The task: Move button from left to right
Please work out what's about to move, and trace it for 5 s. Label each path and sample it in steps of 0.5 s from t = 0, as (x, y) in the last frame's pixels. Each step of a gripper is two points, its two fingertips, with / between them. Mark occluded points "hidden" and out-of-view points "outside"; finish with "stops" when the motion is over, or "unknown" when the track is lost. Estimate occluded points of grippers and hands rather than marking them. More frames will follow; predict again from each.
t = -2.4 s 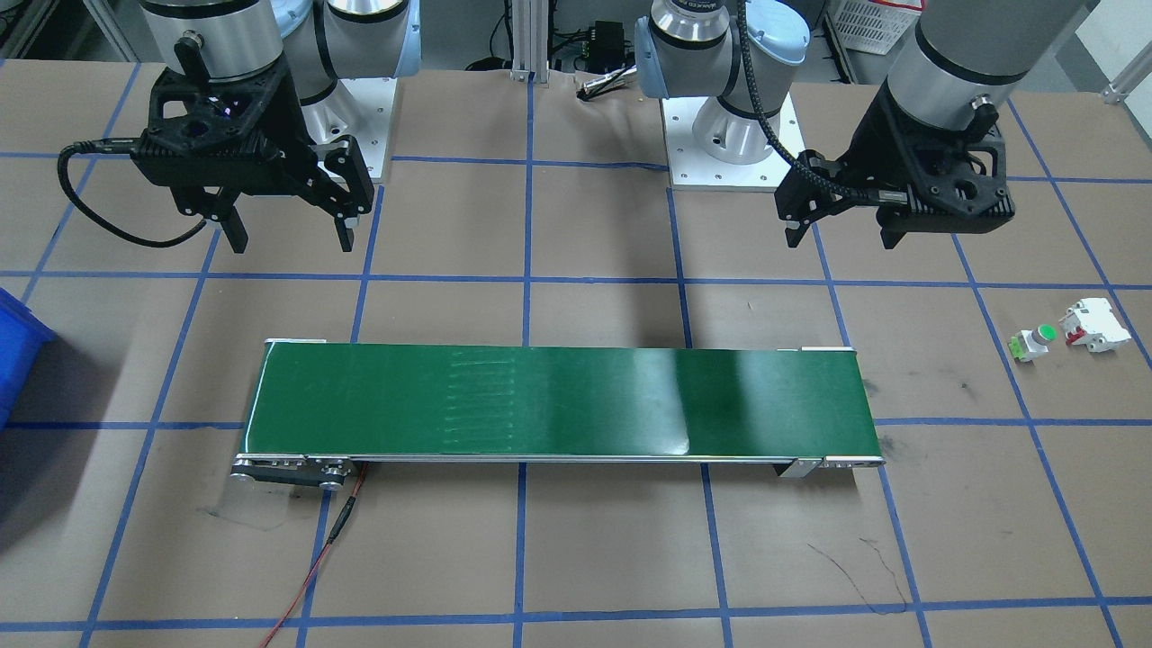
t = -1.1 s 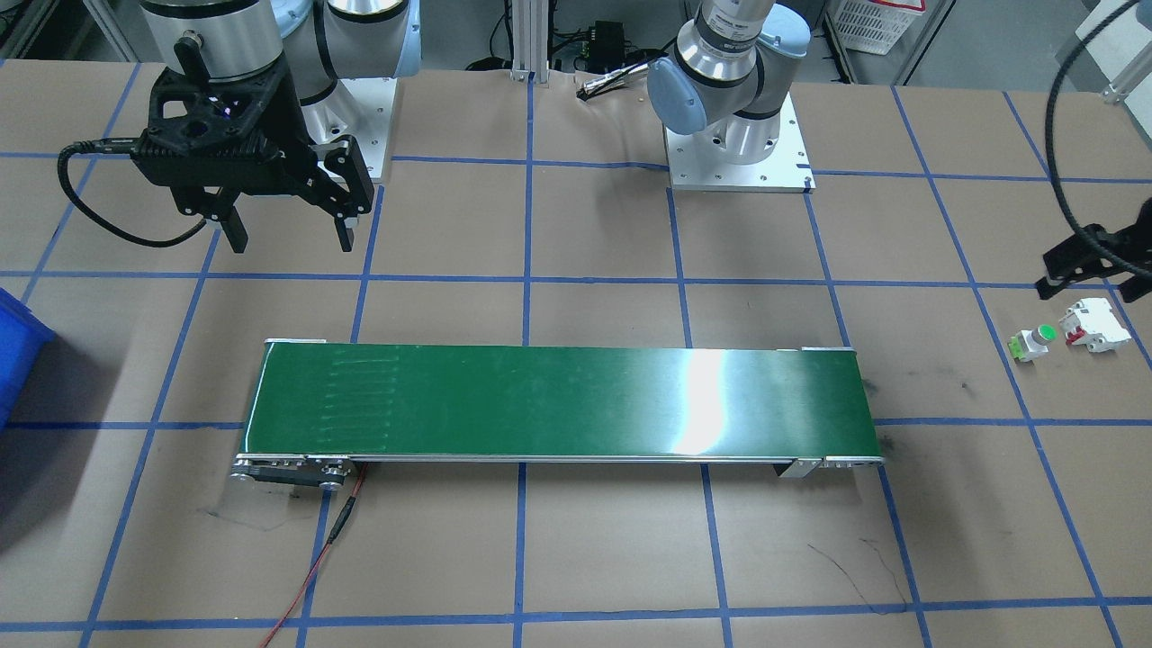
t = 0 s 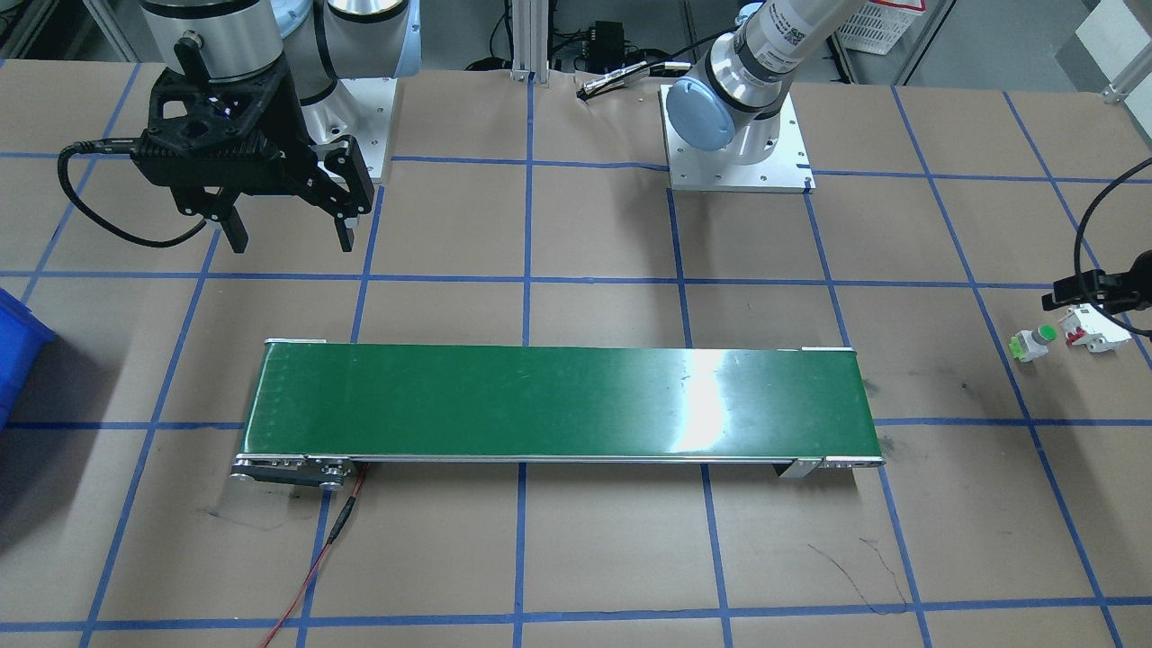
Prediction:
green-capped white push button: (1030, 342) (1030, 342) (1030, 342) (1030, 342) (1030, 342) (1031, 340) (1038, 333) (1036, 330) (1015, 337) (964, 355) (913, 373)
right gripper: (1046, 308)/(1116, 315) (1031, 318)/(1096, 324) (1017, 328)/(1075, 333) (1003, 338)/(1055, 342) (1004, 341)/(1052, 343) (1008, 339)/(1052, 342) (1019, 330)/(1060, 333) (1022, 326)/(1060, 330) (998, 332)/(1040, 337) (948, 349)/(988, 355) (897, 366)/(937, 372)

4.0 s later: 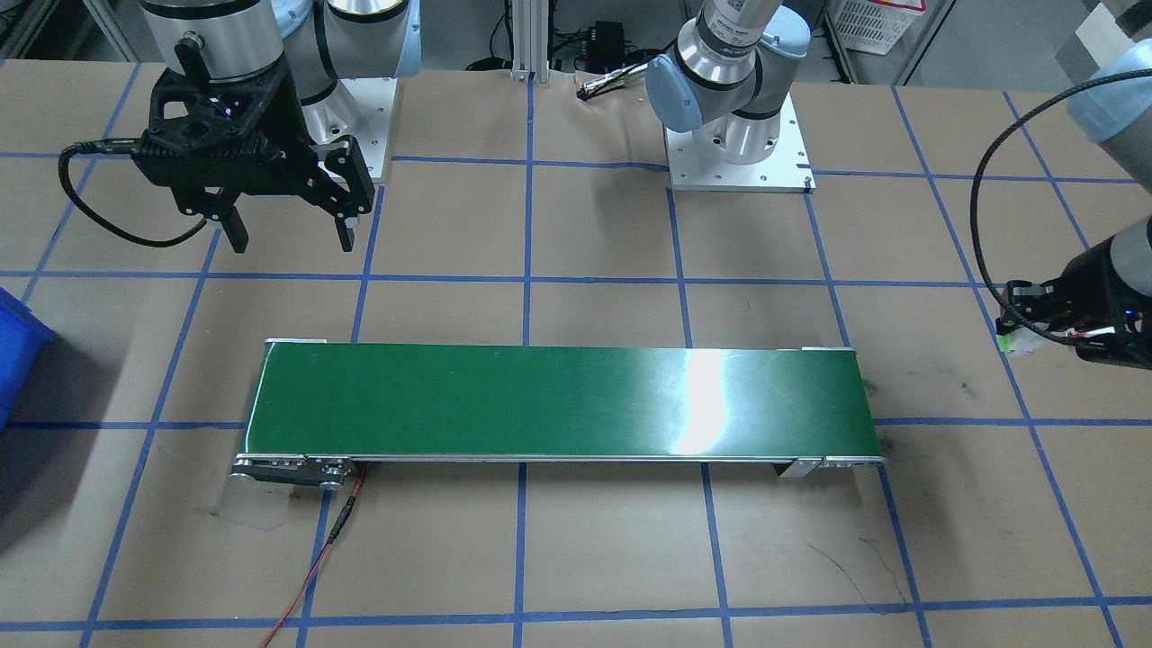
green-capped white push button: (1017, 337) (966, 354) (916, 372) (872, 386) (845, 390) (815, 392) (786, 395) (746, 396) (698, 396) (649, 396) (609, 395)
left gripper: (239, 250)/(347, 250) (239, 250)/(347, 250) (239, 250)/(347, 250) (239, 250)/(347, 250) (239, 250)/(347, 250) (239, 250)/(347, 250) (239, 250)/(347, 250) (253, 271)/(359, 269) (280, 309)/(380, 305) (306, 347)/(401, 340) (343, 367)/(432, 362)
right gripper: (1001, 331)/(1042, 337) (950, 348)/(991, 354) (899, 365)/(939, 371) (856, 379)/(896, 384) (834, 377)/(878, 380) (818, 355)/(877, 354) (801, 333)/(875, 329) (811, 311)/(895, 304) (844, 291)/(933, 279) (875, 272)/(968, 256) (877, 275)/(971, 259)

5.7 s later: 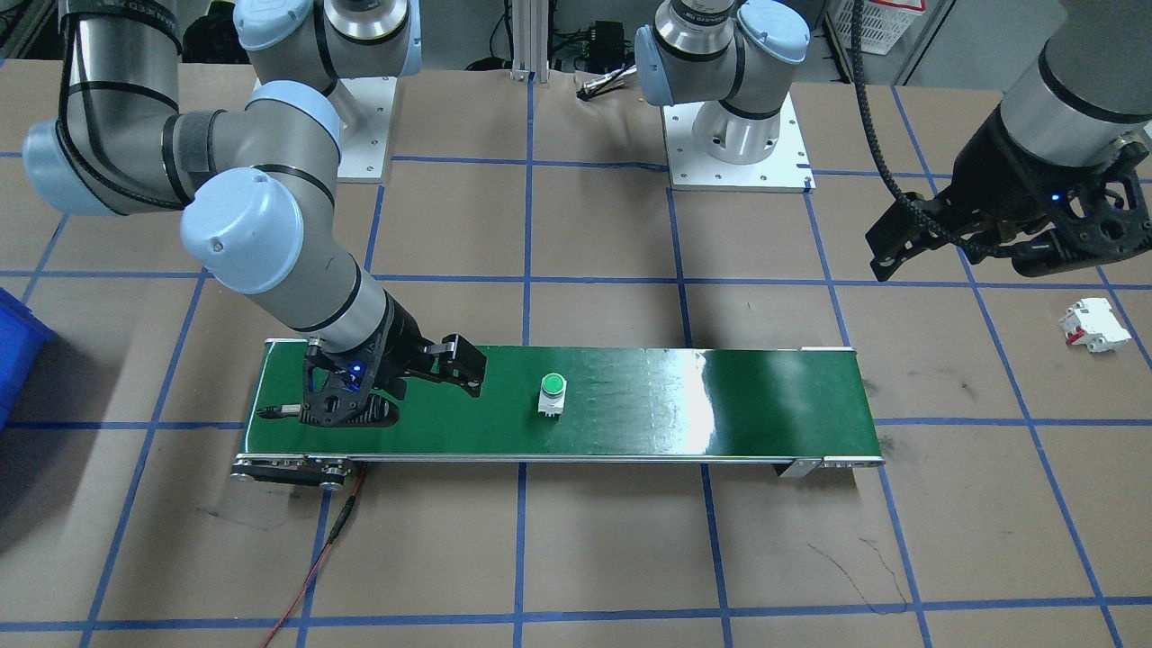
green-capped white push button: (551, 394) (494, 394) (437, 394) (411, 394) (329, 391) (200, 385) hidden hidden hidden hidden hidden
left gripper: (396, 396)/(477, 394) (398, 397)/(473, 397) (399, 398)/(469, 400) (385, 397)/(440, 395) (308, 393)/(357, 391) (176, 387)/(229, 389) outside outside outside outside outside

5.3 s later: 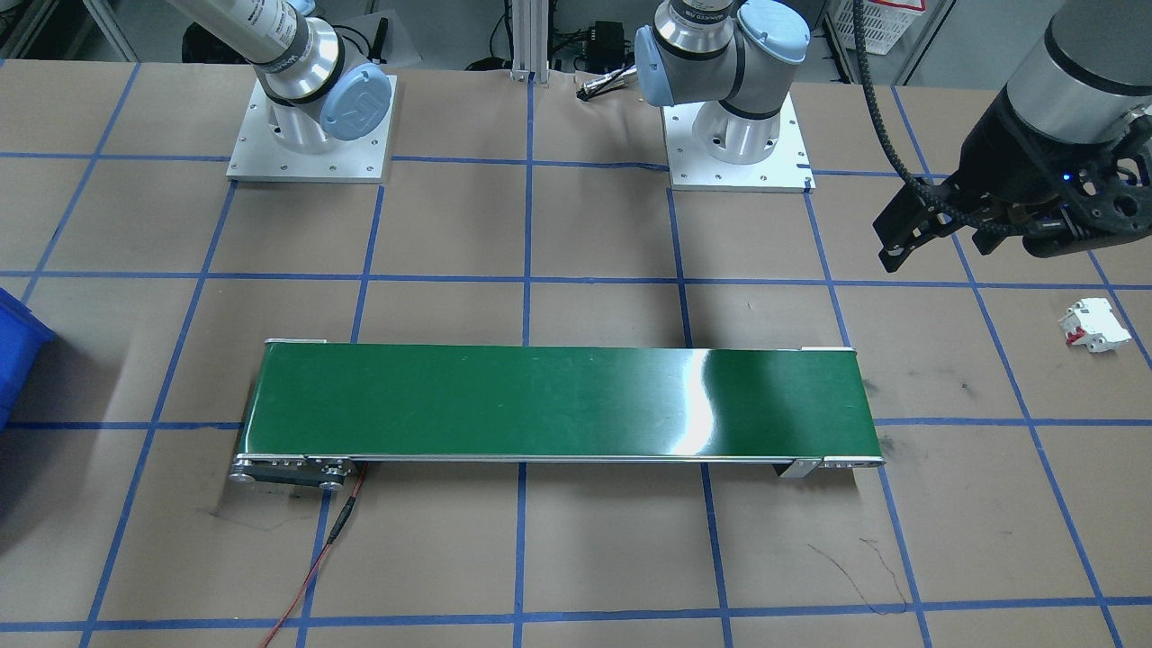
left gripper: outside outside outside outside outside outside outside outside (215, 265)/(330, 258) (236, 270)/(350, 262) (245, 272)/(358, 266)

